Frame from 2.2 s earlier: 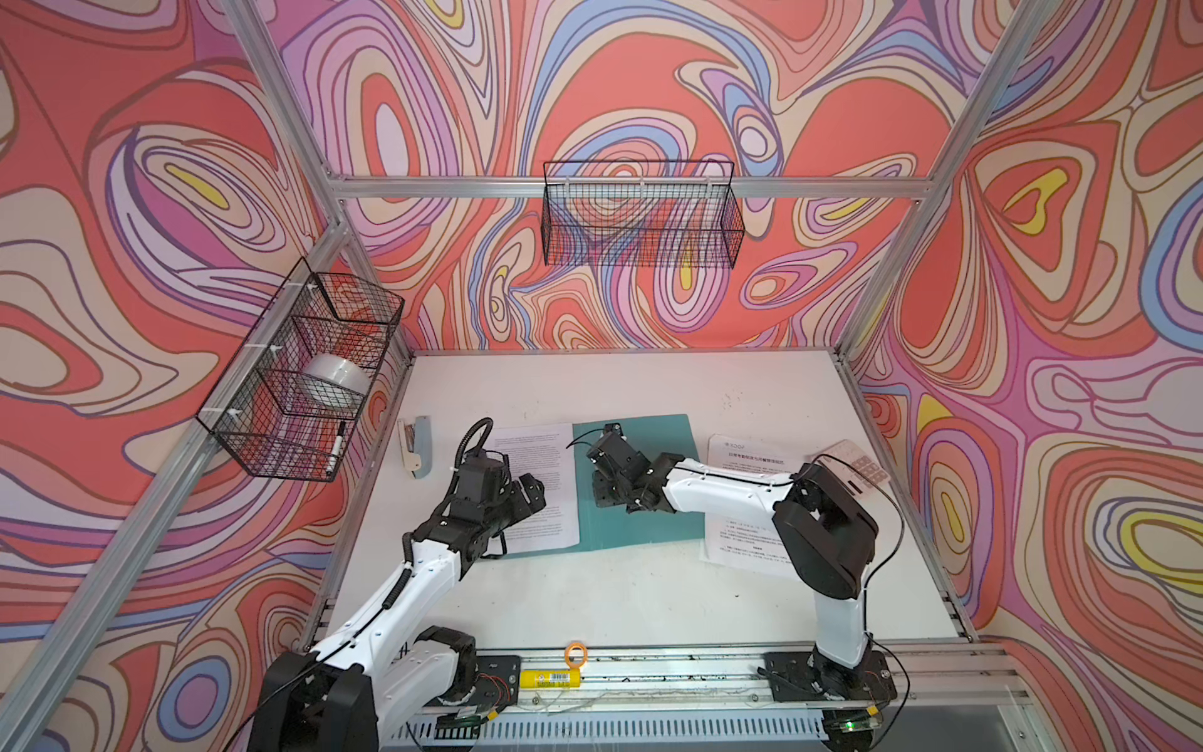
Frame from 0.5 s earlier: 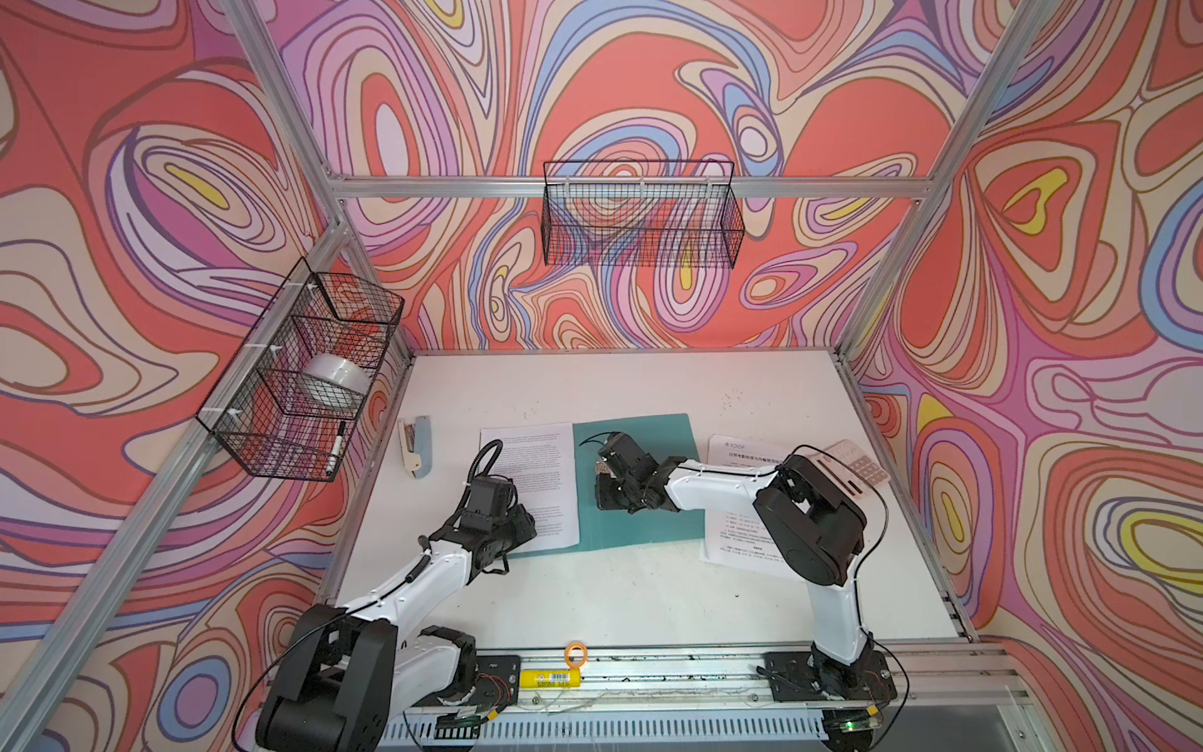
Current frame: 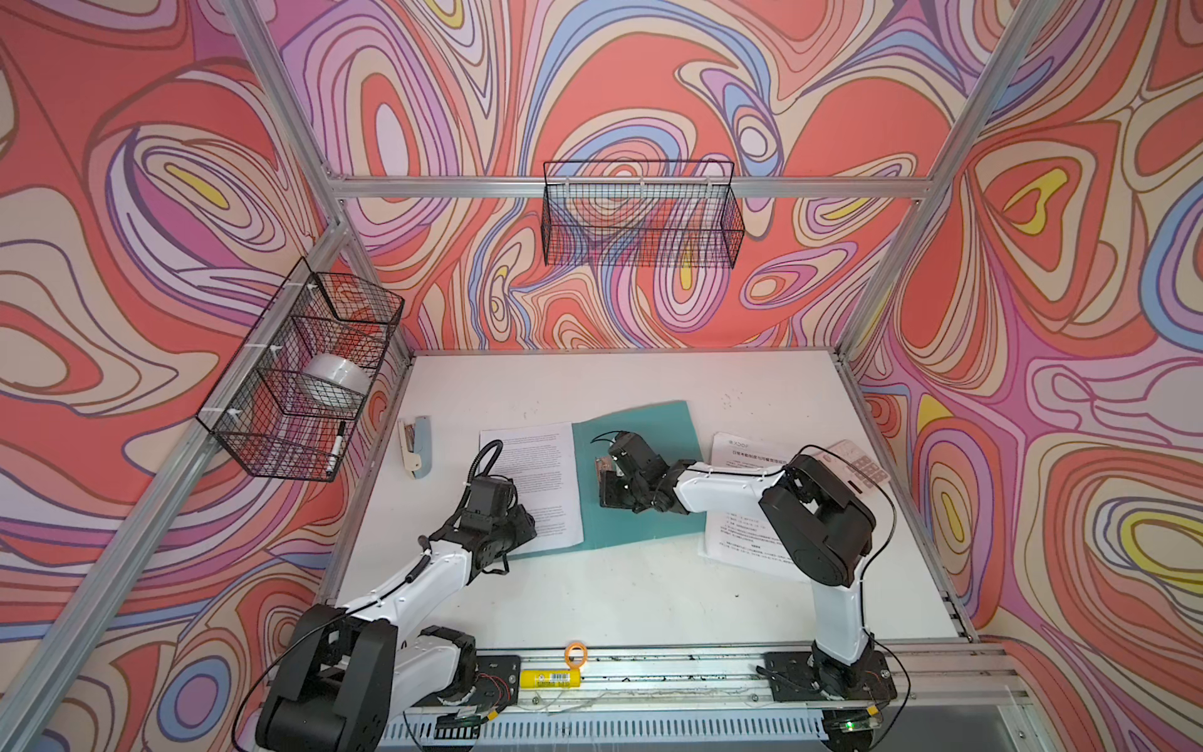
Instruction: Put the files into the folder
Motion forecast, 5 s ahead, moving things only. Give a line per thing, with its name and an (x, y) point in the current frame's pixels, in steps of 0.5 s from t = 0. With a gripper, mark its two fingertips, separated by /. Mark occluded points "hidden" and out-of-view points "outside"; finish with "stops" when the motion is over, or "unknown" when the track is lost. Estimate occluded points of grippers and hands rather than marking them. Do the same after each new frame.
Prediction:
open teal folder: (585, 483) (586, 481) (588, 483) (590, 484) (590, 484) (590, 483) (597, 480) (604, 477) (611, 474) (617, 476) (622, 472)
robot's right gripper: (602, 493)/(602, 493) (602, 494)/(604, 494) (606, 495)/(609, 496) (608, 492)/(610, 492) (607, 491)/(610, 493) (607, 492)/(607, 492) (609, 491)/(609, 491) (610, 486)/(610, 486) (629, 484)/(629, 484) (633, 486)/(633, 486) (639, 481)/(639, 481)

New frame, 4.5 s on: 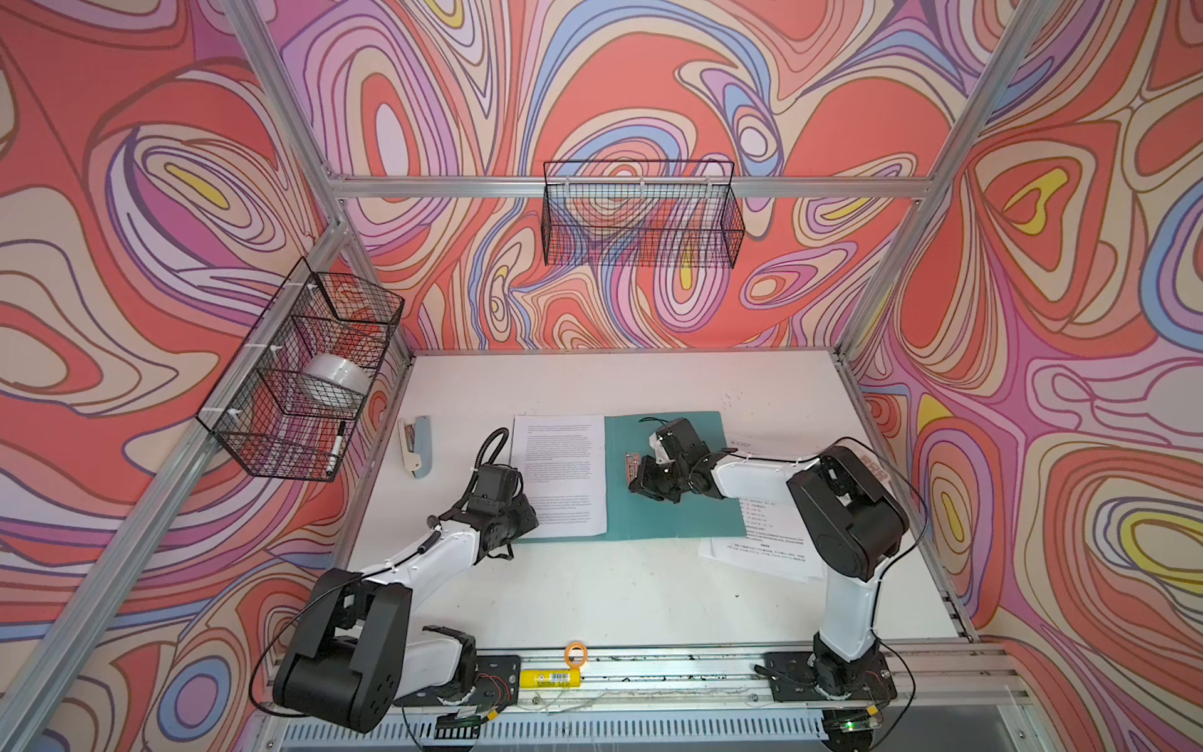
robot's left gripper: (514, 523)/(532, 513) (515, 520)/(533, 510) (515, 520)/(533, 510) (515, 520)/(533, 510) (490, 537)/(507, 525) (465, 528)/(489, 508) (482, 500)/(507, 482) (487, 497)/(513, 480) (494, 495)/(523, 478) (504, 490)/(532, 475) (510, 493)/(538, 479)
robot's right gripper: (633, 486)/(633, 486) (639, 481)/(639, 481) (644, 480)/(644, 480) (630, 468)/(645, 473) (661, 451)/(677, 456) (649, 481)/(658, 483) (621, 481)/(630, 483) (614, 446)/(624, 448) (650, 427)/(673, 430) (695, 453)/(724, 458) (705, 470)/(736, 476)

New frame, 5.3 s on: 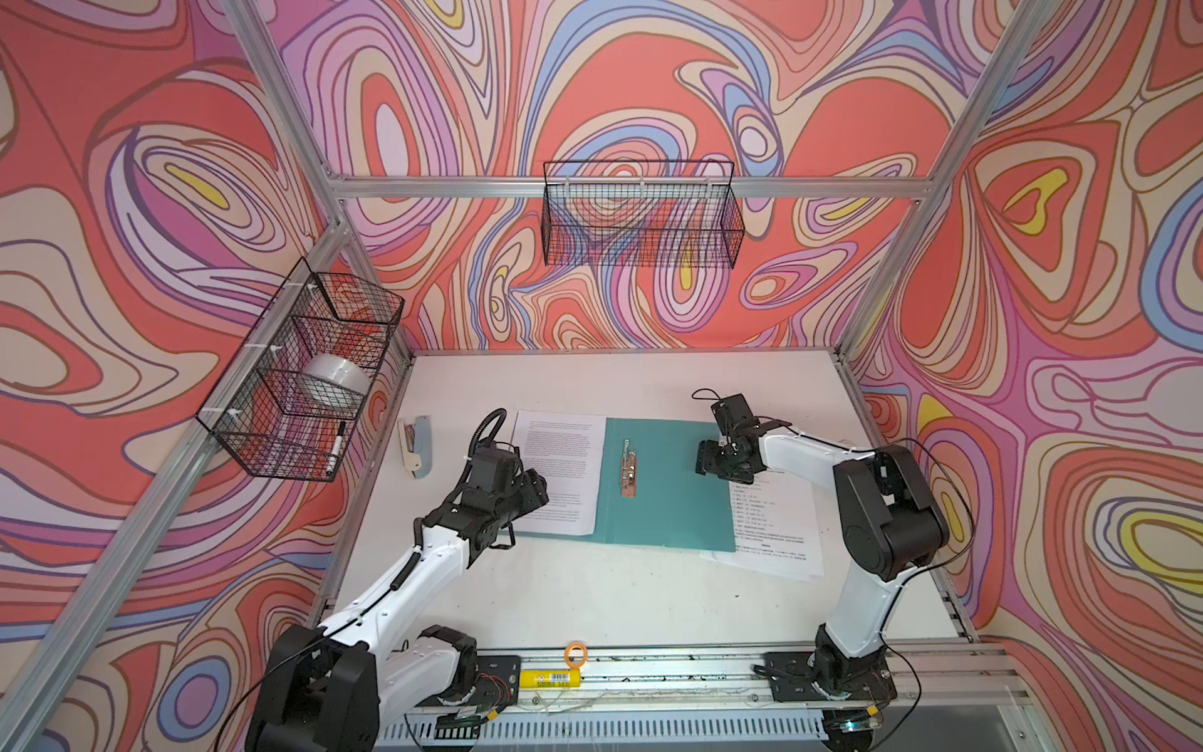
open teal folder: (613, 481) (596, 479) (580, 480) (568, 481) stops
robot's left gripper: (515, 496)/(543, 482) (517, 497)/(546, 484) (536, 488)/(566, 477) (644, 450)/(677, 447) (694, 431)/(721, 428) (702, 437)/(725, 434) (713, 441)/(733, 438) (715, 446)/(732, 444) (716, 448)/(722, 447) (715, 451)/(715, 450) (699, 446)/(700, 446)
robot's right gripper: (698, 466)/(728, 473) (684, 460)/(709, 468) (665, 456)/(688, 464) (737, 415)/(764, 428) (749, 417)/(777, 429) (750, 415)/(777, 426) (754, 419)/(779, 431) (751, 422)/(775, 433) (746, 441)/(770, 452) stops

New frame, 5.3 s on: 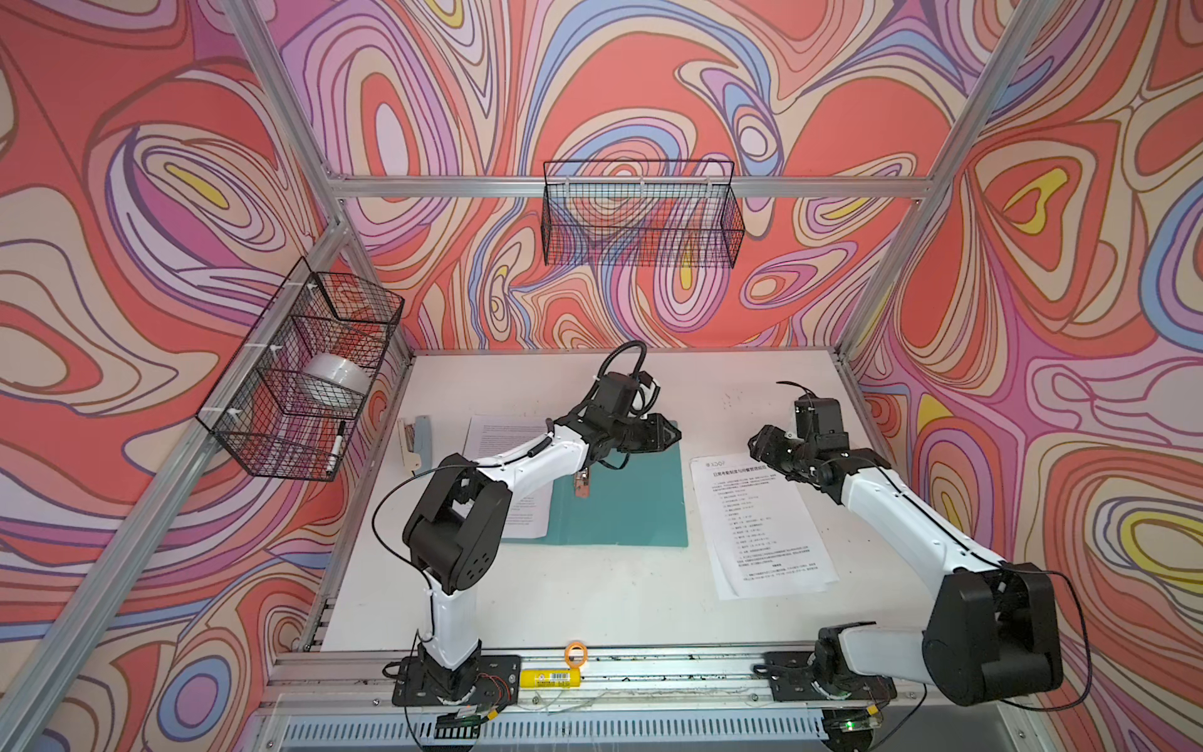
white printed sheets: (761, 523) (761, 523) (761, 523) (762, 523) (760, 523) (746, 525) (732, 521) (712, 480) (687, 459) (693, 436) (695, 429)
robot's left gripper: (673, 438)/(682, 437) (677, 471)/(696, 467) (685, 475)/(706, 470) (693, 470)/(713, 466) (699, 466)/(717, 462) (701, 468)/(714, 464) (706, 466)/(706, 466) (719, 416)/(720, 416) (710, 403)/(711, 403) (708, 373)/(708, 373) (707, 366)/(708, 366)
robot's right gripper: (751, 442)/(774, 455) (765, 465)/(788, 479) (801, 484)/(827, 502) (792, 487)/(815, 506) (781, 478)/(801, 497) (766, 479)/(782, 497) (773, 478)/(793, 500) (768, 443)/(788, 466) (760, 433)/(773, 447) (746, 434)/(753, 439) (727, 441)/(726, 438)

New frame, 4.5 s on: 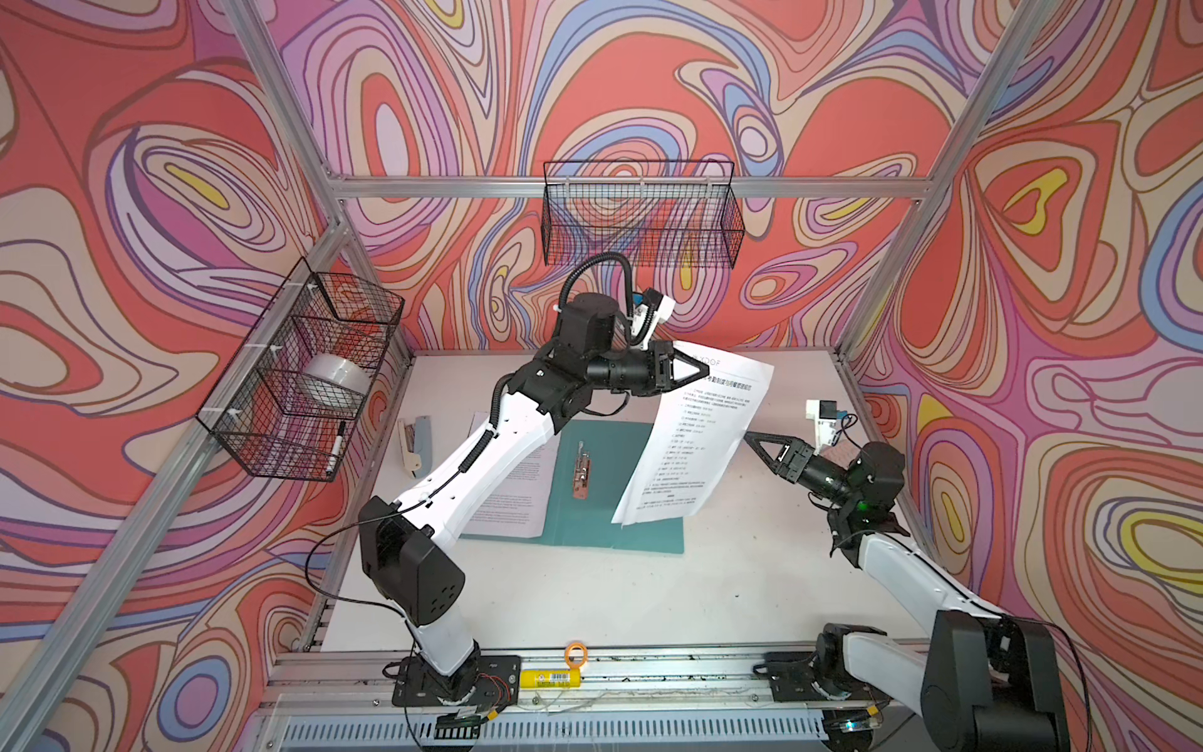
white printed sheets: (694, 434) (695, 429) (690, 441) (669, 440) (644, 471) (633, 481) stops
robot's left gripper: (707, 372)/(708, 372) (707, 366)/(707, 366) (681, 371)/(681, 370) (660, 374)/(661, 373) (638, 396)/(644, 387) (629, 404)/(634, 396) (614, 404)/(625, 396) (592, 430)/(605, 424) (597, 424)/(609, 417) (604, 423)/(612, 419) (608, 423)/(608, 423)
robot's right gripper: (746, 435)/(752, 439) (727, 440)/(726, 438) (726, 437)/(725, 435) (702, 431)/(702, 431) (670, 465)/(670, 465) (659, 467)/(659, 467) (653, 459)/(653, 459) stops

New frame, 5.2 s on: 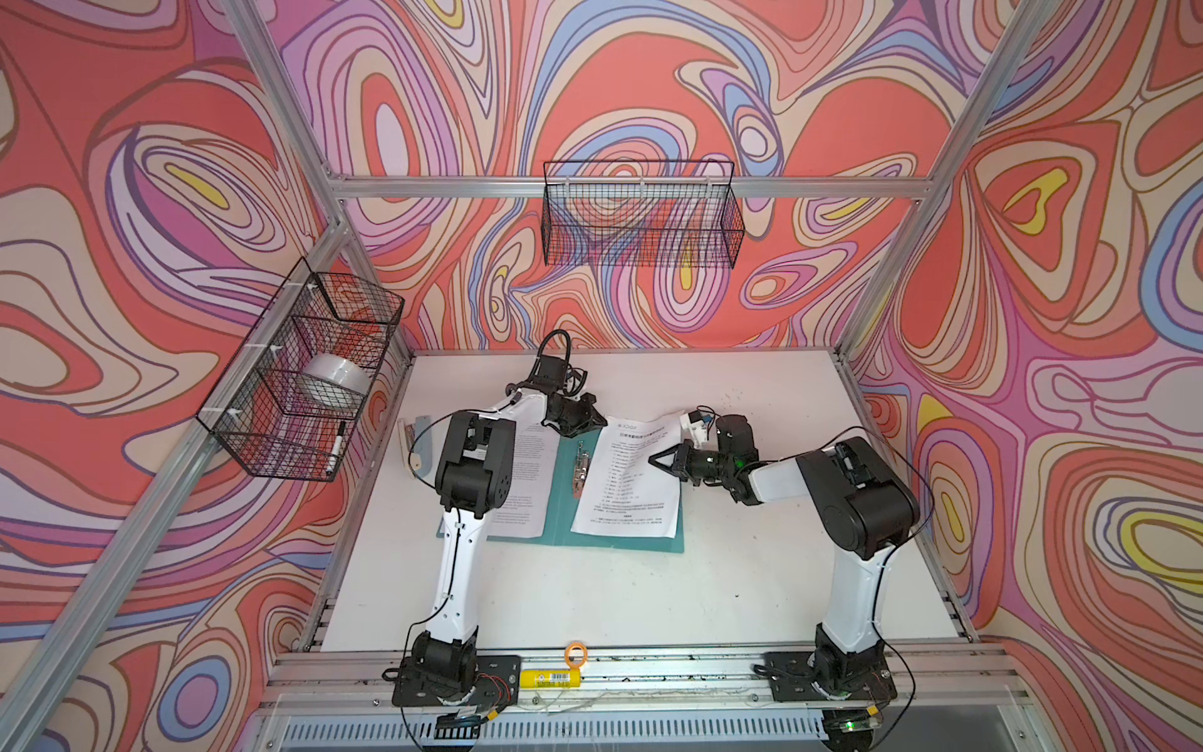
robot's left gripper: (608, 424)/(608, 424) (606, 420)/(607, 420) (606, 419)/(606, 419) (605, 419)/(605, 419) (598, 424)/(610, 416) (595, 427)/(611, 417) (594, 432)/(610, 422) (591, 425)/(609, 415) (584, 409)/(604, 400) (529, 454)/(555, 445) (505, 511)/(532, 498)
robot's right gripper: (649, 459)/(649, 459) (648, 461)/(648, 461) (648, 462)/(648, 462) (652, 472)/(652, 472) (654, 471)/(654, 471) (651, 465)/(651, 465) (644, 464)/(650, 467) (644, 453)/(661, 462) (656, 451)/(679, 459) (654, 431)/(673, 434) (598, 434)/(608, 435)

